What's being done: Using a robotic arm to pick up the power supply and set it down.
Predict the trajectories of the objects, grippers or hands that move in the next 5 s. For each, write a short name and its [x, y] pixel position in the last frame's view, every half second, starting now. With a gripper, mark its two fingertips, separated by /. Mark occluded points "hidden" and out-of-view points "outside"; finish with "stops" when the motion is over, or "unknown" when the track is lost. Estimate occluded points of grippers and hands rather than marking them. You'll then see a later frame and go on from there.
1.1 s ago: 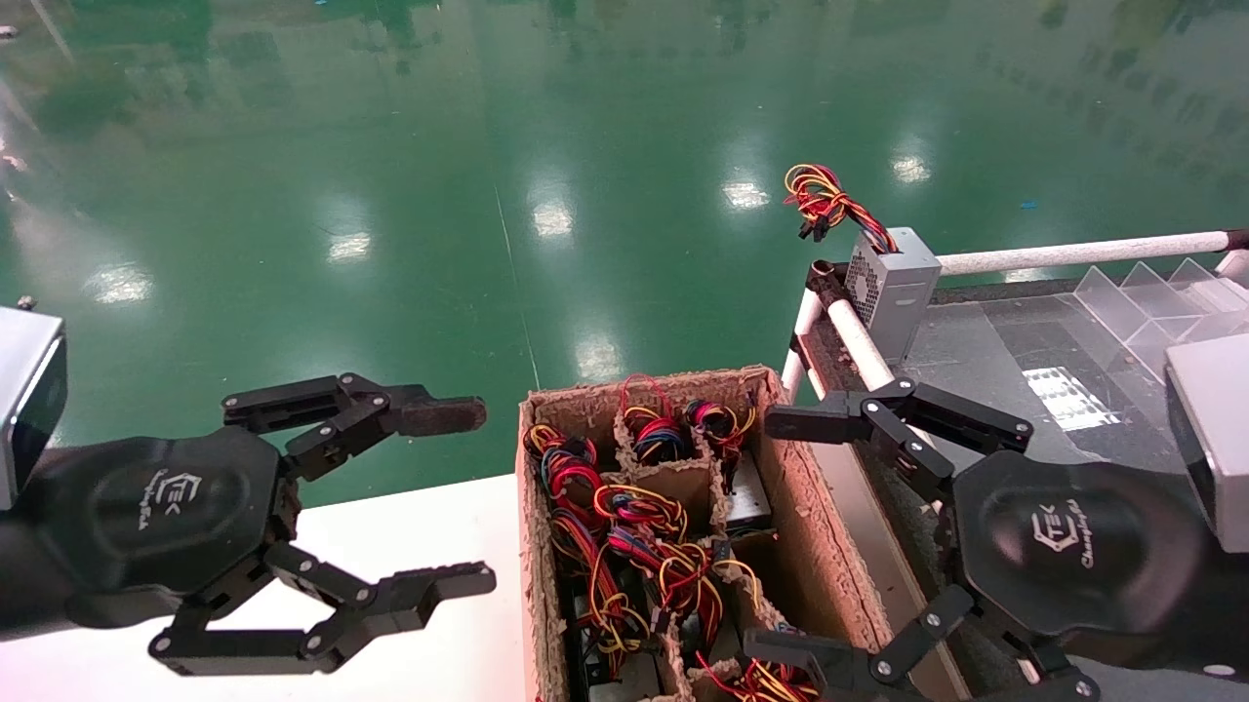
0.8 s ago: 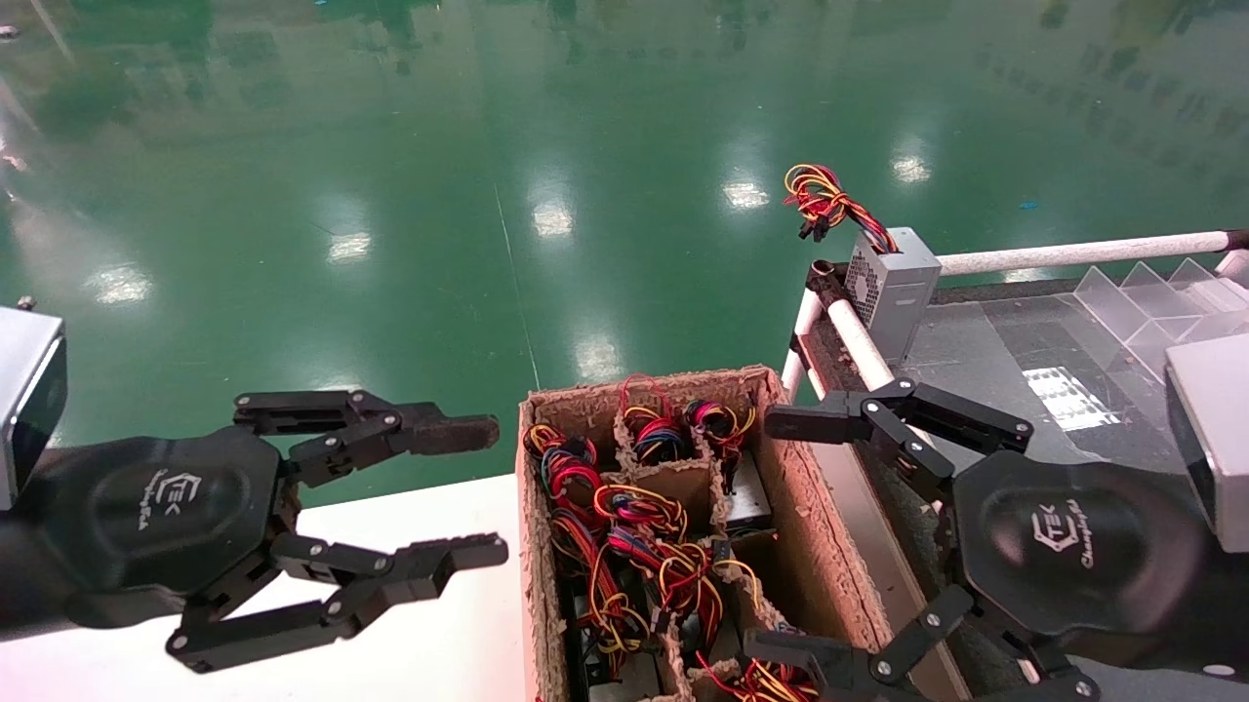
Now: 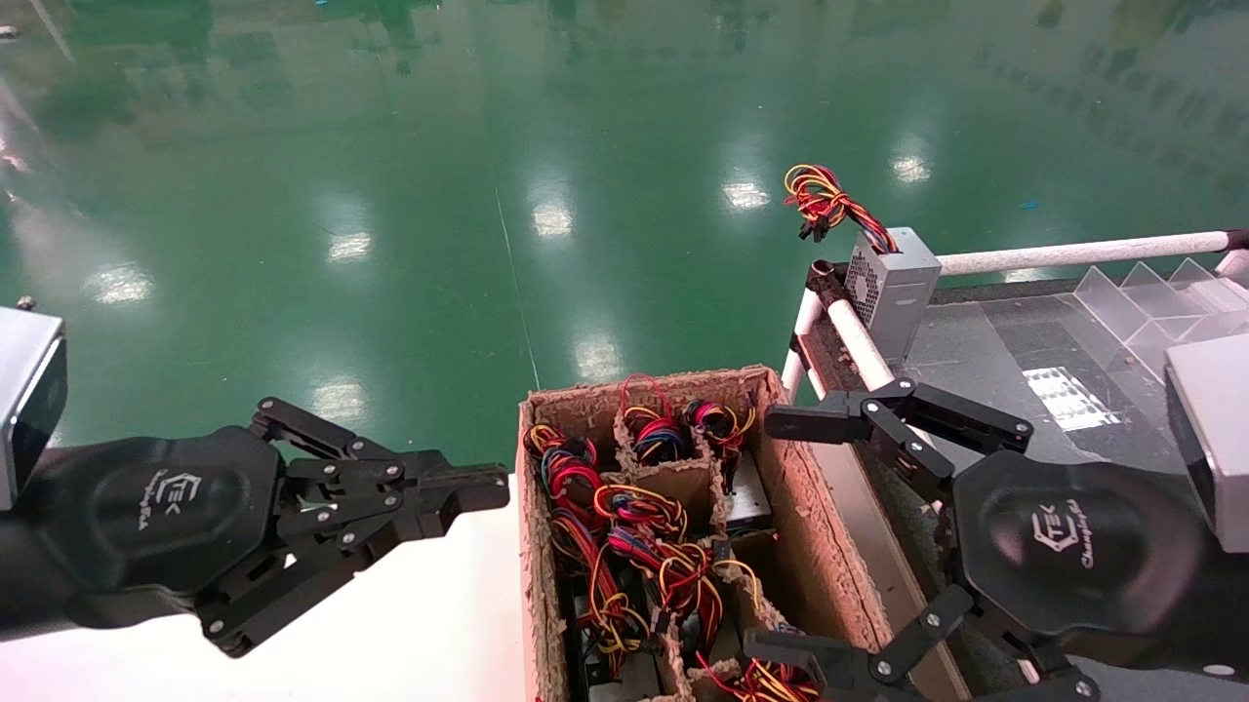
grey power supply with cables: [740, 501] [740, 501] [740, 501] [740, 501] [740, 501] [740, 501] [740, 501] [749, 448] [764, 360] [779, 271] [916, 249]
robot's left gripper: [511, 496]/[510, 475] [511, 495]/[510, 476] [506, 523]/[505, 451] [487, 573]/[487, 415] [470, 600]/[473, 399] stops
robot's right gripper: [753, 639]/[763, 462] [755, 634]/[766, 459] [781, 541]/[806, 421] [769, 457]/[807, 389] [721, 447]/[755, 384] [704, 452]/[730, 402] [704, 444]/[716, 420] [720, 404]/[727, 393] [755, 272]/[762, 263] [807, 58]/[815, 46] outside

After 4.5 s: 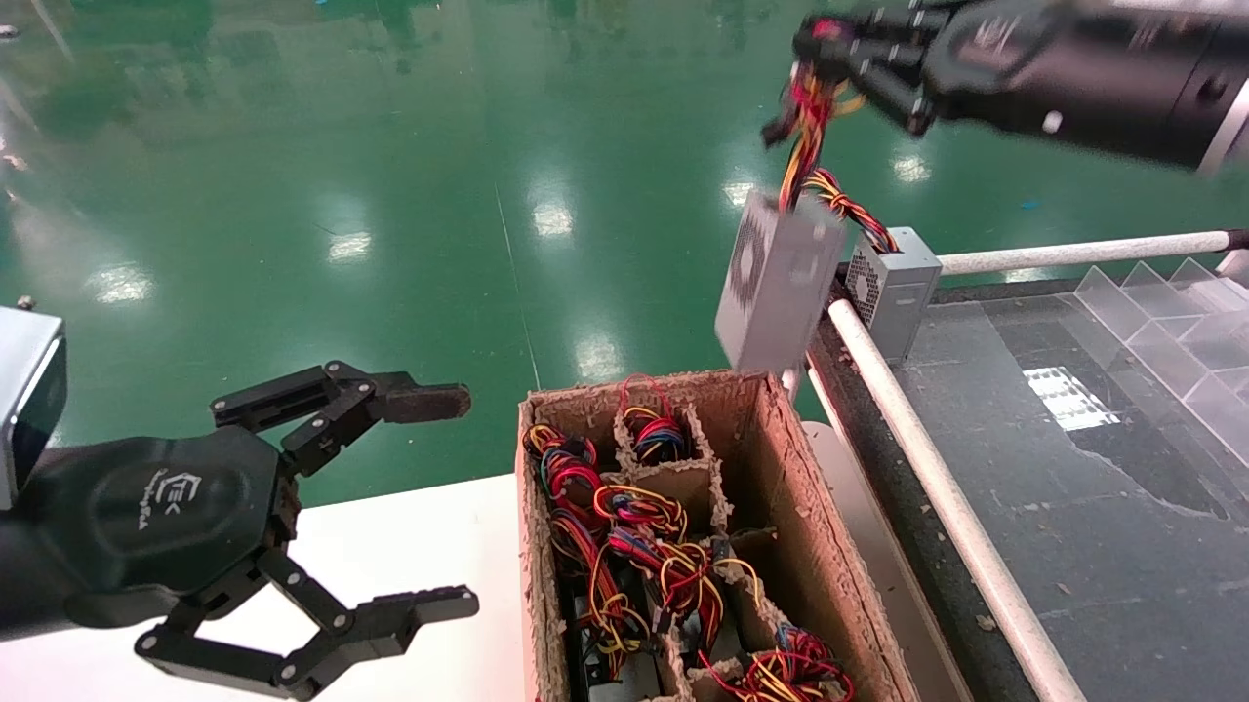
grey power supply with cables: [779, 271] [916, 249] [1053, 226] [1093, 237] [986, 298] [966, 292] [952, 287] stops
robot's right gripper: [807, 58]/[815, 46] outside outside [1185, 51]/[1198, 40] [1055, 125]/[1064, 116] [976, 133]/[983, 125] [946, 138]/[953, 131] [943, 149]/[951, 140] [938, 148]/[961, 125] [927, 108]/[981, 61] [892, 132]/[959, 73]

